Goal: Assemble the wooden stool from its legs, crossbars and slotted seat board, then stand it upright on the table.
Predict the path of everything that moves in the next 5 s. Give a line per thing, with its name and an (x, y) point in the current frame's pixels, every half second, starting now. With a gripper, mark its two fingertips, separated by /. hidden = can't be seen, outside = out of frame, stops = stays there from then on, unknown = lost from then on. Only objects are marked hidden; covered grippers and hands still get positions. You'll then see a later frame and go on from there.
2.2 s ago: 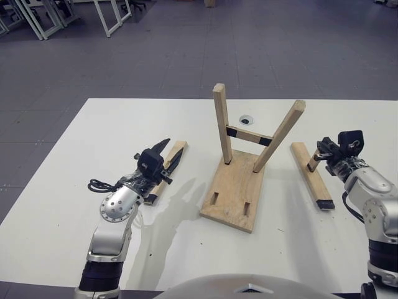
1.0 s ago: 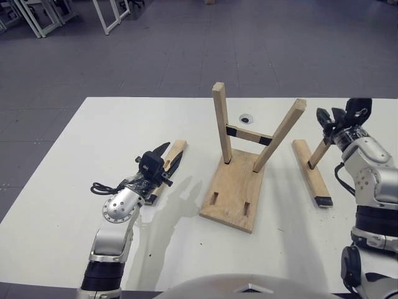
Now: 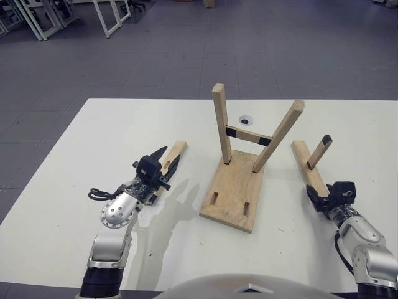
wooden stool seat with two legs: (243, 163) (243, 163) (243, 163) (243, 163) (243, 163) (243, 163) (245, 161) (248, 157) (253, 153) (261, 154) (266, 157)
wooden stool leg: (312, 173) (329, 129) (327, 41) (220, 76) (193, 103) (165, 98) (161, 116) (186, 151) (206, 157) (210, 158) (218, 159)
short wooden crossbar with black ends: (321, 152) (343, 117) hidden (284, 36) (257, 62) (212, 59) (201, 88) (227, 135) (243, 147) (247, 153) (257, 157)
left gripper: (167, 146)/(180, 154) (162, 130)/(175, 135) (192, 91)/(199, 88) (222, 107)/(234, 106) (232, 117)/(241, 120) (202, 107)/(209, 110) (189, 122)/(198, 127) (205, 157)/(216, 166) (217, 161)/(228, 172) (219, 161)/(230, 174) (227, 162)/(237, 177)
right gripper: (307, 185)/(327, 184) (322, 146)/(341, 149) (332, 63)/(348, 67) (264, 136)/(277, 126) (246, 156)/(255, 142) (251, 181)/(257, 165) (252, 188)/(259, 187) (248, 178)/(260, 196) (251, 177)/(263, 191) (253, 184)/(266, 196) (258, 192)/(273, 201)

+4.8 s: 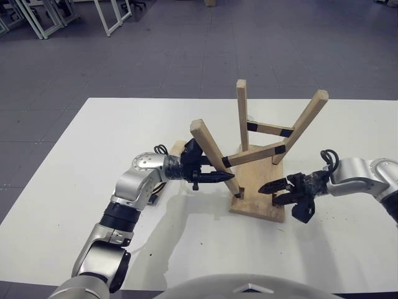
wooden stool seat with two legs: (266, 156) (266, 157) (267, 158) (259, 155) (250, 150) (235, 146) (230, 147) stops
wooden stool leg: (215, 158) (222, 161) (226, 166) (225, 167) (225, 168) (215, 165) (208, 168) stops
short wooden crossbar with black ends: (254, 154) (261, 161) (266, 170) (264, 171) (262, 171) (251, 166) (244, 167) stops
slotted wooden stool leg: (165, 171) (165, 171) (165, 171) (165, 171) (165, 171) (165, 171) (165, 171) (165, 171) (164, 171) (152, 99) (213, 53)
left gripper: (224, 161)/(235, 176) (230, 163)/(240, 180) (235, 167)/(243, 185) (234, 168)/(240, 186) (232, 168)/(237, 185) (225, 167)/(231, 185) (201, 171)/(209, 192) (157, 177)/(172, 189) (148, 184)/(163, 190) (136, 136)/(153, 137) (167, 106)/(185, 114)
right gripper: (258, 191)/(272, 201) (259, 192)/(274, 201) (260, 192)/(275, 202) (265, 178)/(272, 193) (270, 163)/(269, 182) (263, 156)/(259, 176) (265, 160)/(255, 180) (268, 159)/(259, 178) (276, 153)/(265, 172) (290, 107)/(281, 120) (257, 93)/(261, 86)

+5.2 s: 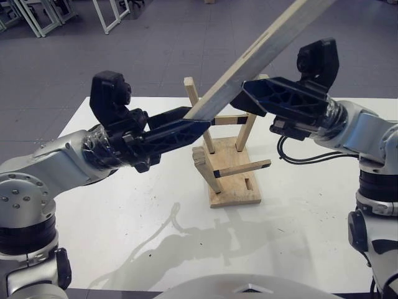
wooden stool seat with two legs: (229, 147) (229, 147) (229, 147) (229, 147) (224, 150) (223, 150) (225, 146) (227, 140) (228, 135) stops
wooden stool leg: (206, 169) (206, 169) (206, 169) (206, 169) (186, 168) (176, 164) (179, 159) (182, 150) (184, 140) (185, 135) (185, 135)
short wooden crossbar with black ends: (243, 168) (243, 168) (243, 168) (243, 168) (224, 173) (214, 174) (215, 169) (216, 159) (216, 150) (216, 146) (216, 149)
slotted wooden stool leg: (259, 55) (271, 64) (274, 63) (305, 119) (282, 157) (266, 166) (261, 164) (256, 161) (249, 153) (246, 149) (246, 151)
left gripper: (193, 108)/(211, 123) (199, 122)/(216, 140) (200, 100)/(206, 126) (175, 158)/(191, 166) (188, 153)/(202, 159) (187, 153)/(201, 159) (159, 126)/(177, 133) (162, 110)/(181, 121) (197, 111)/(212, 129) (220, 113)/(232, 138) (226, 117)/(234, 146)
right gripper: (230, 102)/(243, 84) (217, 93)/(226, 95) (229, 88)/(232, 92) (277, 133)/(272, 146) (257, 165)/(254, 179) (244, 174)/(241, 187) (242, 169)/(235, 184) (241, 164)/(232, 179) (237, 157)/(230, 172) (235, 154)/(229, 168) (235, 155)/(229, 168)

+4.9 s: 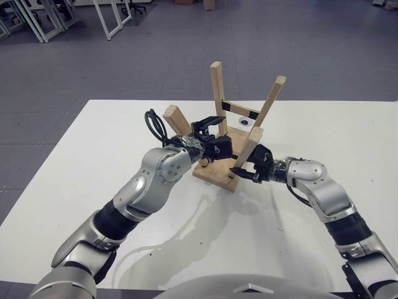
wooden stool seat with two legs: (231, 133) (229, 131) (228, 129) (230, 129) (231, 128) (230, 126) (233, 128) (238, 133) (240, 135) (242, 138) (249, 155)
wooden stool leg: (186, 136) (184, 133) (182, 130) (183, 128) (183, 126) (183, 124) (183, 119) (181, 112) (179, 112) (181, 114) (188, 128)
short wooden crossbar with black ends: (216, 149) hidden hidden hidden (210, 143) (210, 140) (205, 136) (195, 133) (192, 134) (191, 135) (192, 145)
slotted wooden stool leg: (246, 151) (243, 149) (241, 147) (240, 146) (239, 145) (239, 142) (226, 143) (205, 145) (198, 148) (195, 151) (190, 158)
left gripper: (226, 117)/(234, 147) (227, 117)/(235, 144) (195, 103)/(211, 124) (114, 67)/(146, 81) (34, 31)/(82, 37) (57, 59)/(98, 64) (102, 84)/(133, 94) (162, 108)/(180, 128) (192, 128)/(204, 145) (189, 138)/(199, 149) (181, 139)/(189, 150)
right gripper: (235, 156)/(229, 169) (234, 151)/(228, 166) (230, 138)/(222, 154) (222, 111)/(211, 128) (215, 85)/(201, 103) (238, 106)/(228, 127) (265, 101)/(253, 124) (294, 79)/(278, 102) (304, 80)/(287, 103) (299, 108)/(290, 130) (298, 123)/(295, 139)

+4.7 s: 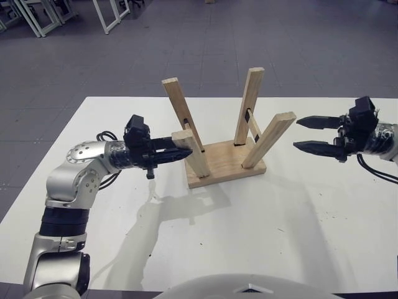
wooden stool seat with two legs: (243, 140) (254, 165) (264, 191) (252, 174) (252, 174) (252, 174) (249, 167) (246, 147) (246, 89) (237, 86) (228, 84)
wooden stool leg: (183, 114) (192, 138) (200, 162) (203, 165) (203, 165) (203, 165) hidden hidden (200, 125) (200, 110) (200, 95)
short wooden crossbar with black ends: (190, 136) (193, 152) (197, 168) hidden hidden hidden hidden hidden hidden hidden (196, 95)
slotted wooden stool leg: (192, 153) (189, 162) (187, 171) (202, 144) (202, 144) (202, 144) (199, 136) (196, 130) hidden hidden (186, 109)
left gripper: (185, 140)/(193, 151) (178, 139)/(187, 149) (172, 138)/(181, 148) (188, 114)/(190, 121) (161, 125)/(164, 126) (173, 191)/(175, 215) (182, 186)/(186, 202) (187, 166)/(193, 174) (176, 101)/(180, 95) (144, 85)/(147, 80) (111, 69)/(115, 65)
right gripper: (296, 122)/(293, 144) (300, 124)/(296, 136) (304, 125)/(299, 128) (277, 120)/(272, 116) (294, 133)/(299, 123) (298, 183)/(299, 210) (292, 177)/(287, 196) (289, 157)/(281, 164) (301, 93)/(298, 83) (304, 89)/(301, 73) (306, 84)/(304, 63)

